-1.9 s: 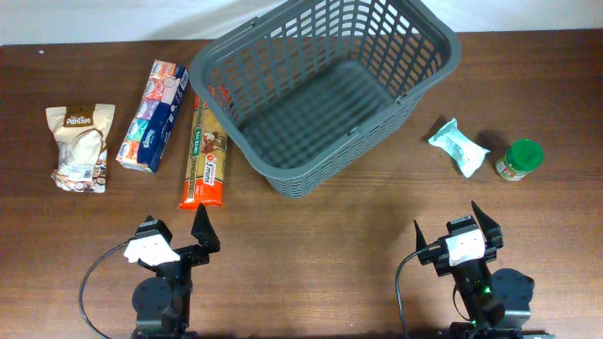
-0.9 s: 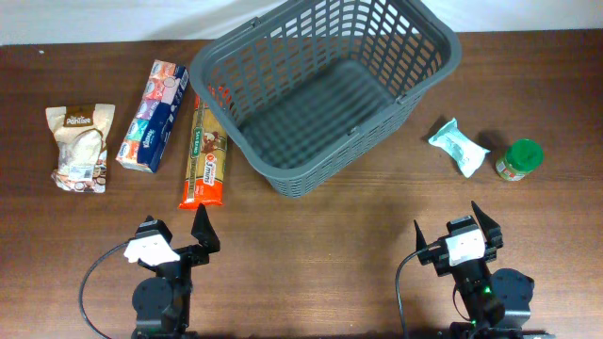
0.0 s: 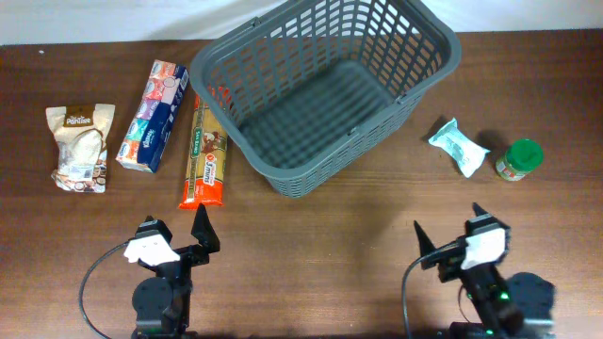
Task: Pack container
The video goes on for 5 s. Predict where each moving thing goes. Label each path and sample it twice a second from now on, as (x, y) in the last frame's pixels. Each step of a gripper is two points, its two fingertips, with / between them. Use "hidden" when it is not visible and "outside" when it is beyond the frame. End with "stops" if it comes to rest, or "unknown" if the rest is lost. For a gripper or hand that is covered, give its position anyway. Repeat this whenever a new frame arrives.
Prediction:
robot's left gripper: (156, 218)/(200, 207) (156, 218)/(200, 207) (181, 210)/(226, 213) (170, 170)/(228, 192) (209, 122)/(259, 177) (249, 167)/(271, 250) (289, 147)/(289, 147) (337, 175)/(337, 175) (352, 180)/(352, 180) (327, 182)/(327, 182) (321, 180)/(321, 180)
robot's right gripper: (421, 223)/(471, 206) (441, 191)/(495, 173) (441, 163)/(494, 144) (463, 123)/(522, 107) (459, 106)/(516, 88) (448, 51)/(501, 40) outside outside (448, 26)/(448, 26) (437, 41)/(437, 41) (436, 53)/(436, 53)

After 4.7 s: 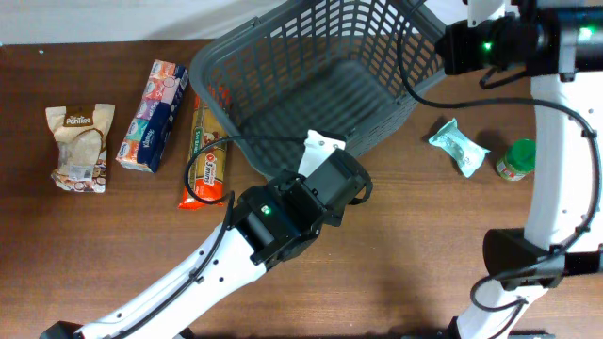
grey plastic basket: (325, 92) (325, 92) (325, 89) (325, 84) (326, 79) (328, 74) (328, 73) (329, 72) (330, 71) (333, 70) (336, 69)
robot's left gripper: (322, 181)/(322, 181) (321, 181)/(321, 181) (321, 181)/(321, 181) (302, 169)/(302, 169) (292, 163)/(292, 163) (272, 152)/(272, 152) (267, 149)/(267, 149) (265, 148)/(265, 148) (262, 144)/(262, 144) (256, 138)/(256, 138) (243, 134)/(243, 134)
robot's right gripper: (439, 47)/(439, 47) (433, 56)/(433, 56) (424, 66)/(424, 66) (421, 69)/(421, 69) (422, 75)/(422, 75) (426, 78)/(426, 78) (428, 78)/(428, 78) (428, 79)/(428, 79) (428, 83)/(428, 83) (429, 90)/(429, 90) (430, 97)/(430, 97)

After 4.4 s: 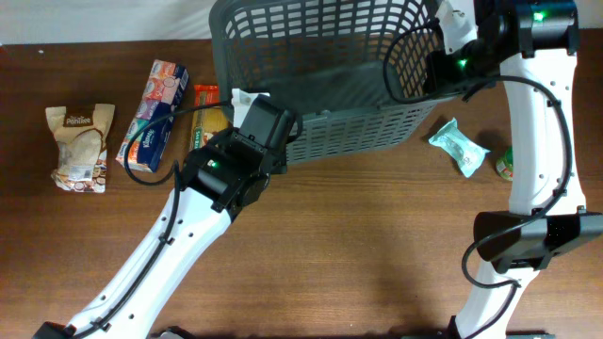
robot's left gripper: (256, 140)/(256, 140) (244, 135)/(244, 135) (243, 132)/(243, 132) (245, 130)/(245, 130) (245, 130)/(245, 130) (246, 128)/(246, 128) (245, 127)/(245, 127) (243, 126)/(243, 126) (240, 125)/(240, 125) (237, 124)/(237, 124) (235, 121)/(241, 121)

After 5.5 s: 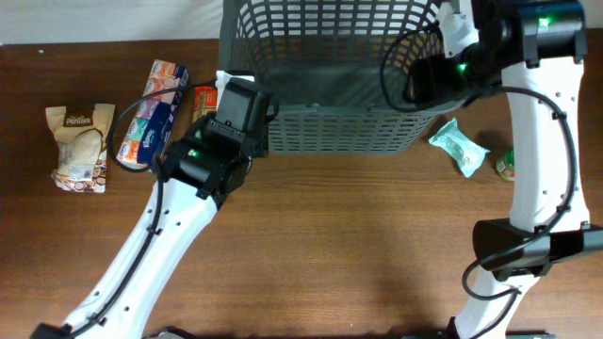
robot's left gripper: (225, 121)/(250, 121) (190, 131)/(246, 131) (160, 138)/(223, 135) (154, 144)/(217, 141) (153, 148)/(216, 145) (152, 152)/(215, 150) (152, 153)/(215, 150) (155, 153)/(217, 152) stops
robot's right gripper: (408, 94)/(449, 89) (429, 58)/(485, 51) outside (582, 129)/outside (582, 118)/outside (569, 123)/outside (555, 126)/(590, 163) (521, 126)/(561, 154) (522, 137)/(561, 165) (507, 143)/(545, 167) (500, 152)/(538, 176)

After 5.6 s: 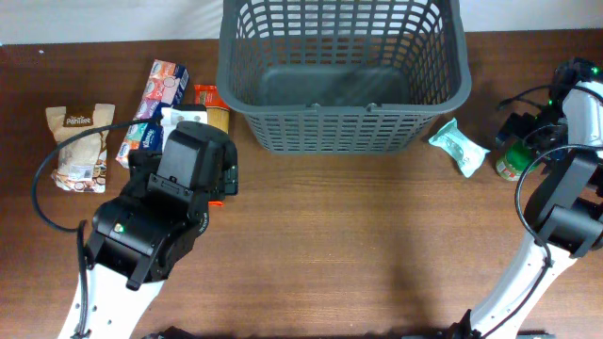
small jar with green lid: (519, 160) (519, 160) (518, 161) (517, 161) (519, 158) (561, 109) (575, 44) (467, 15) (400, 33) (387, 54) (387, 56)
robot's left gripper: (156, 156)/(218, 155) (156, 156)/(218, 155) (156, 156)/(218, 155) (156, 156)/(218, 155) (156, 156)/(218, 155) (156, 156)/(218, 155) (156, 156)/(218, 155) (155, 162)/(217, 162) (153, 169)/(214, 170) (134, 171)/(196, 168) (121, 174)/(183, 167)
robot's right gripper: (500, 149)/(538, 171) (498, 153)/(536, 175) (507, 159)/(525, 169) (506, 158)/(525, 169) (508, 155)/(527, 166) (534, 127)/(554, 140) (591, 32)/outside (439, 12)/(465, 17) (387, 43)/(411, 43) (385, 56)/(408, 55) (384, 52)/(408, 51)

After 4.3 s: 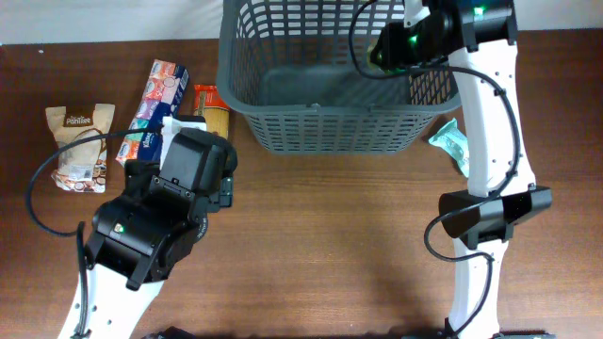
small jar with green lid: (387, 54) (387, 55) (387, 59) (383, 74) (383, 83) (386, 87) (387, 91) stops
robot's left gripper: (149, 170)/(211, 171) (121, 174)/(183, 167) stops
robot's right gripper: (381, 56)/(404, 56) (385, 52)/(408, 51) (379, 62)/(402, 61) (374, 77)/(395, 76) (378, 83)/(399, 82) (379, 94)/(400, 93) (376, 99)/(402, 98) (372, 84)/(407, 83) (381, 39)/(429, 39) (551, 13)/outside (545, 64)/(596, 95)

